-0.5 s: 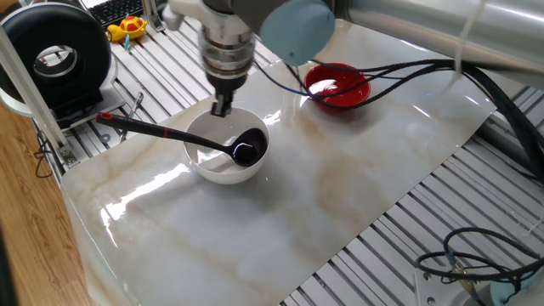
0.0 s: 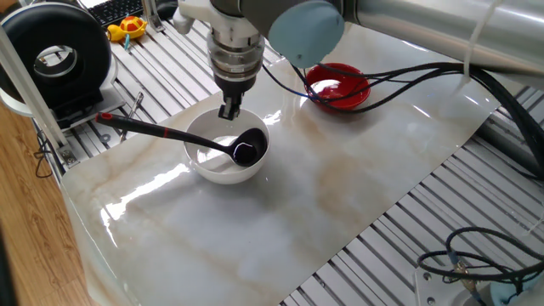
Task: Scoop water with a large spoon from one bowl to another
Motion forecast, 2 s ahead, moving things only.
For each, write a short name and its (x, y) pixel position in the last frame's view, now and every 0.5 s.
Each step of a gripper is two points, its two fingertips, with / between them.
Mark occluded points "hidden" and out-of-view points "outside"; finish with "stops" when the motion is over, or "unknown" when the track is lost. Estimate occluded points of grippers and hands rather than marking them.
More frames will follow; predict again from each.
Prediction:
gripper: (233, 113)/(233, 113) (238, 117)/(238, 117) (234, 117)/(235, 116) (255, 107)/(256, 106) (271, 88)/(272, 88)

